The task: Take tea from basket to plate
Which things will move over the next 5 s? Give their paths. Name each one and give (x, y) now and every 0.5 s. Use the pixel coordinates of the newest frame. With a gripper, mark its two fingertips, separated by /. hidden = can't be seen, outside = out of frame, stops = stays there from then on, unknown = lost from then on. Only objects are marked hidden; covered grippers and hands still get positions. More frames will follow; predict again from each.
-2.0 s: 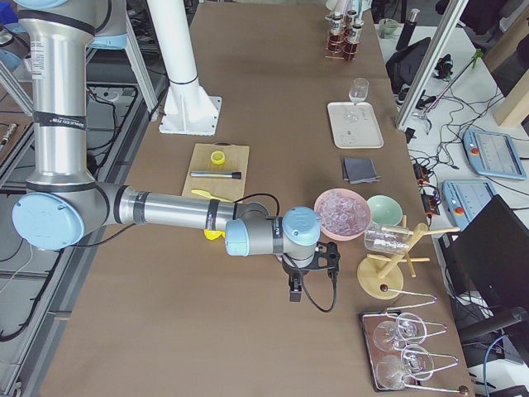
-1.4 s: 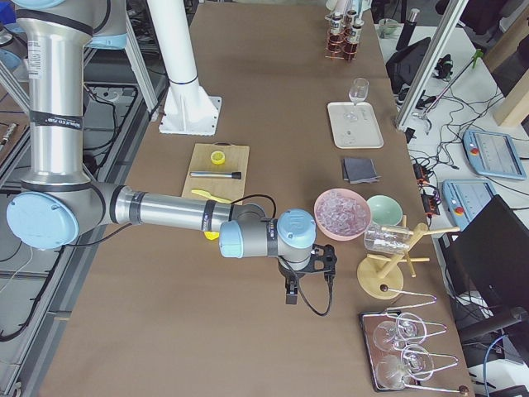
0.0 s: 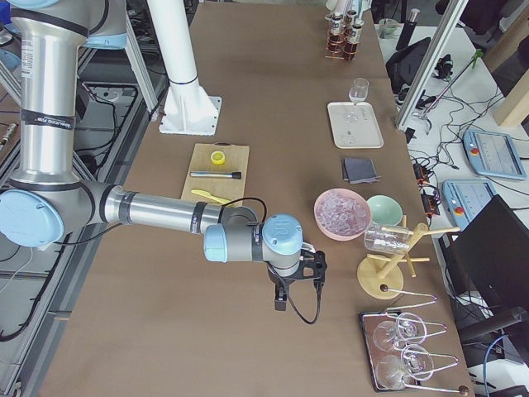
robot's right gripper: (285, 273)/(282, 303) (285, 273)/(282, 303) (287, 271)/(285, 301) (288, 259)/(288, 290) (293, 244)/(297, 273) (303, 202)/(316, 225) (302, 162)/(319, 180) (298, 125)/(316, 138) (298, 115)/(317, 126) (305, 110)/(325, 118) (300, 97)/(322, 101)

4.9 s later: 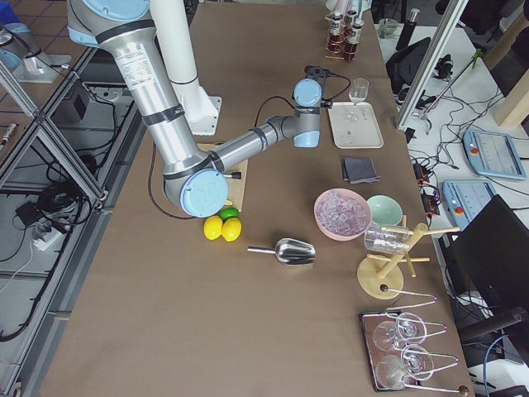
tea bottle with white cap: (352, 41) (352, 41) (352, 40) (349, 38) (346, 36) (340, 36) (315, 47) (302, 73) (290, 96) (286, 104) (284, 108)
copper wire basket: (341, 38) (341, 38) (341, 38) (338, 36) (336, 34) (329, 33) (303, 43) (291, 66) (279, 88) (274, 97) (273, 100)
tea bottle with white cap: (335, 32) (335, 32) (334, 32) (331, 30) (327, 28) (320, 27) (295, 35) (283, 60) (272, 83) (267, 91) (266, 94)
tea bottle with white cap: (348, 27) (348, 27) (348, 27) (345, 24) (342, 21) (336, 20) (312, 28) (301, 52) (291, 74) (288, 81) (286, 85)
robot's left gripper: outside outside outside (343, 1)/outside outside outside (314, 1)/outside (299, 26)/(304, 26) (287, 52)/(292, 52) (279, 64)/(284, 63) (278, 68)/(283, 68)
robot's right gripper: (302, 100)/(324, 105) (291, 97)/(312, 101) (287, 103)/(308, 106) (287, 104)/(308, 107) (287, 105)/(308, 109) stops

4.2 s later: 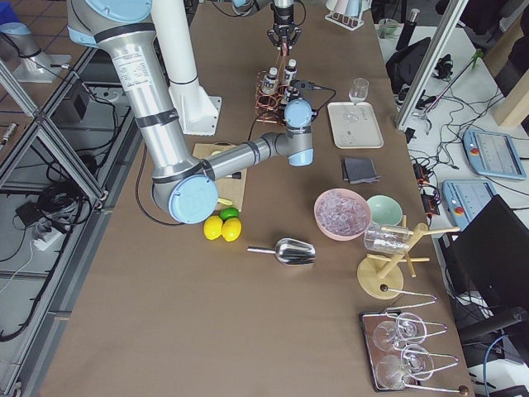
tea bottle with white cap: (287, 102) (285, 105) (283, 109) (282, 112) (282, 112) hidden hidden hidden hidden hidden hidden
copper wire basket: (275, 94) (274, 98) (273, 102) stops
tea bottle with white cap: (268, 88) (267, 92) (265, 96) stops
robot's left gripper: (282, 58)/(288, 58) (278, 66)/(283, 66) stops
robot's right gripper: (287, 108)/(308, 112) (287, 108)/(308, 112) (287, 107)/(308, 111) (285, 106)/(307, 109) (284, 105)/(305, 107) (283, 103)/(304, 106) (276, 96)/(297, 98) (274, 93)/(294, 96) (280, 93)/(300, 96) (283, 92)/(297, 94) (284, 92)/(291, 93)

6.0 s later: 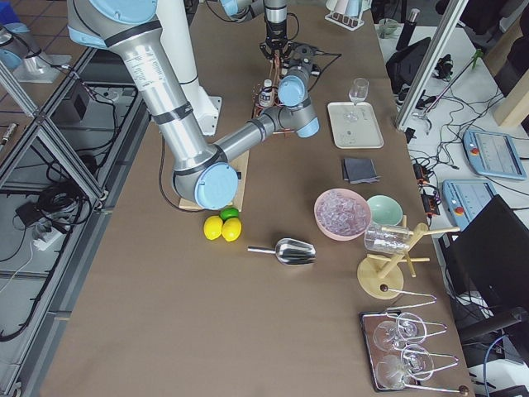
tea bottle with white cap: hidden hidden (352, 117) (367, 123) (362, 123) (358, 122) (356, 122) hidden hidden hidden hidden
copper wire basket: (271, 105) (274, 103) (277, 100) (291, 85) (306, 65) (322, 46) (337, 34) (343, 31) (341, 32) stops
tea bottle with white cap: (264, 100) (266, 97) (269, 93) (281, 76) (298, 57) (314, 39) (330, 27) (336, 25) (334, 26) (332, 28) (330, 29)
tea bottle with white cap: hidden hidden (289, 85) (301, 67) (317, 51) (332, 35) (346, 23) (352, 20) (350, 23) (347, 26) (346, 28)
robot's left gripper: (275, 70)/(281, 70) (276, 69)/(281, 69) (283, 61)/(288, 60) (291, 42)/(297, 41) (304, 29)/(309, 28) (327, 3)/(331, 2) outside outside outside outside outside
robot's right gripper: (301, 60)/(309, 62) (323, 65)/(331, 68) (357, 91)/(364, 94) (372, 98)/(379, 102) (370, 97)/(375, 101) (363, 100)/(368, 104) (361, 99)/(367, 103) (356, 94)/(371, 105) (360, 99)/(377, 110) (357, 121)/(372, 134) (349, 143)/(361, 159)

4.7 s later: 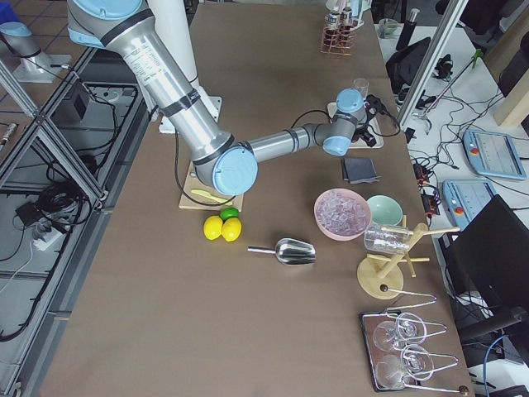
robot's left gripper: outside outside outside outside outside outside stops
robot's right gripper: (354, 131)/(368, 145) (342, 153)/(355, 170) (324, 186)/(332, 208) (308, 224)/(309, 249) (302, 248)/(299, 274) (300, 259)/(297, 287) (299, 263)/(295, 290) (299, 263)/(296, 290) (303, 266)/(302, 293) stops

